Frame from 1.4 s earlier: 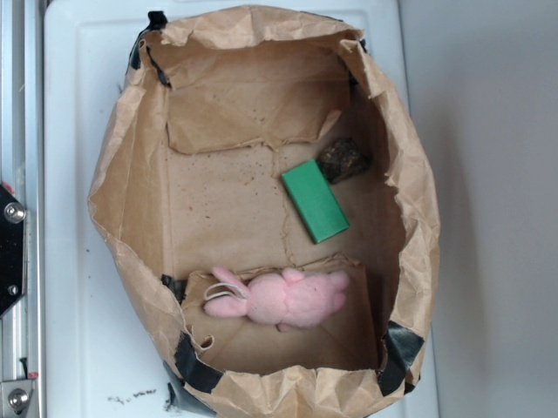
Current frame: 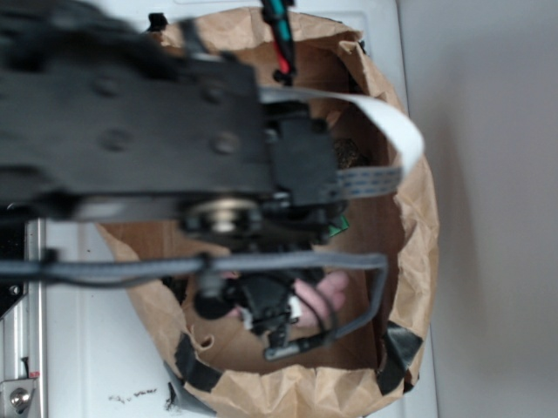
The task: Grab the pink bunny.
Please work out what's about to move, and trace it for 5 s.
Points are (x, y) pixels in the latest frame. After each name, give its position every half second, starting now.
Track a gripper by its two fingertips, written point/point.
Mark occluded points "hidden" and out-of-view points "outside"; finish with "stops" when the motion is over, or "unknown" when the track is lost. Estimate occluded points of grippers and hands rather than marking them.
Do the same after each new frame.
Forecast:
pink plush bunny: (279, 297) (279, 297) (279, 297) (275, 297) (269, 297) (251, 300) (248, 300) (248, 300) hidden hidden (272, 292)
black robot gripper: (257, 209)/(270, 293) (258, 234)/(264, 311) (258, 260)/(259, 328) (253, 273)/(249, 336) (246, 277)/(238, 338) (237, 277)/(231, 336) (234, 289)/(231, 320) (237, 289)/(234, 320) (253, 288)/(251, 319) (285, 275)/(283, 308) (327, 254)/(327, 289)

